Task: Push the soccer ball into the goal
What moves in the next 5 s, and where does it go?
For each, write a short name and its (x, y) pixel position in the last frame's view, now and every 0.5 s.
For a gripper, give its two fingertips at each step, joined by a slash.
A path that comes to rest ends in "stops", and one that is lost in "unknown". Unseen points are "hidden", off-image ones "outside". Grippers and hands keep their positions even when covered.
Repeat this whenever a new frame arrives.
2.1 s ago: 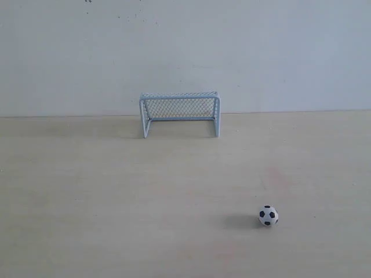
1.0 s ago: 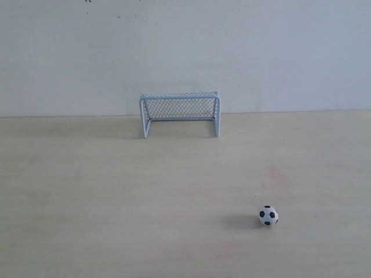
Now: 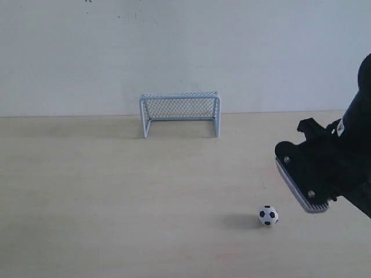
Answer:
small black and white soccer ball: (268, 215) (268, 215) hidden hidden (156, 129) (160, 126) (168, 121) (169, 124) (172, 127) (168, 131) (163, 136)
robot's right gripper: (318, 201)/(318, 201) (300, 234)/(299, 234) (293, 246)/(293, 246) (294, 251)/(294, 251) (228, 96)/(228, 96) (240, 156)/(240, 156) (289, 262)/(289, 262) (289, 263)/(289, 262) (283, 255)/(283, 254) (278, 244)/(278, 244) (279, 144)/(279, 144)

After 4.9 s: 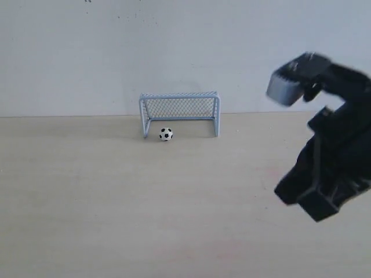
small black and white soccer ball: (166, 134) (157, 139) (146, 144) (131, 148) (115, 152) (97, 156) (76, 158) (49, 161) (24, 160) (6, 161) hidden
robot's right gripper: (280, 200)/(280, 200) outside outside outside outside outside outside outside outside outside outside

